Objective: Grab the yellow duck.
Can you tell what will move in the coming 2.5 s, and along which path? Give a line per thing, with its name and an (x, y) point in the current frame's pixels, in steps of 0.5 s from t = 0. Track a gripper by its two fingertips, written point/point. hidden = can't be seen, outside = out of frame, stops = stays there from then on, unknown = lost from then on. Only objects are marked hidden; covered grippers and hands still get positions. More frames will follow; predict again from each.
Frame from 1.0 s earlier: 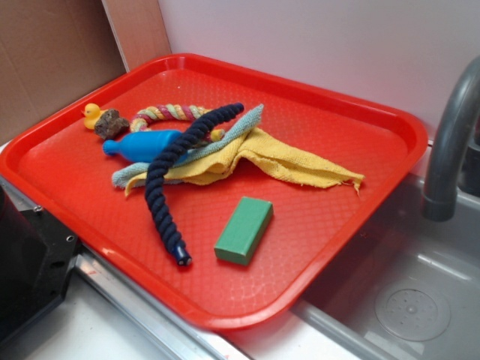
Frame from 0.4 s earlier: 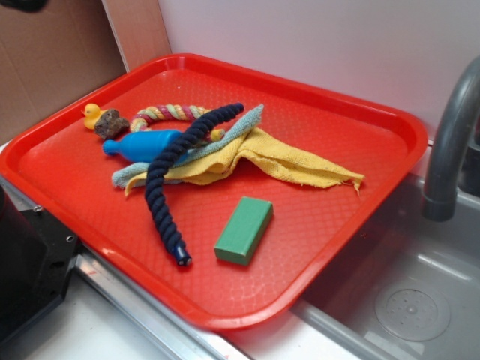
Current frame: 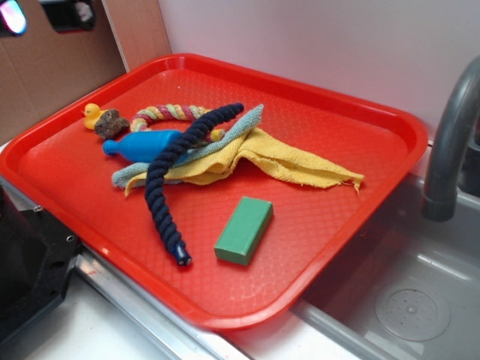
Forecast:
yellow rubber duck: (95, 117) (95, 117) (86, 106) (64, 78) (42, 49) (24, 27)
robot's right gripper: (28, 40)/(84, 35) (53, 87)/(108, 75) (64, 116)/(114, 107) (83, 122)/(130, 114) (69, 100)/(105, 97) (29, 18)/(67, 23)

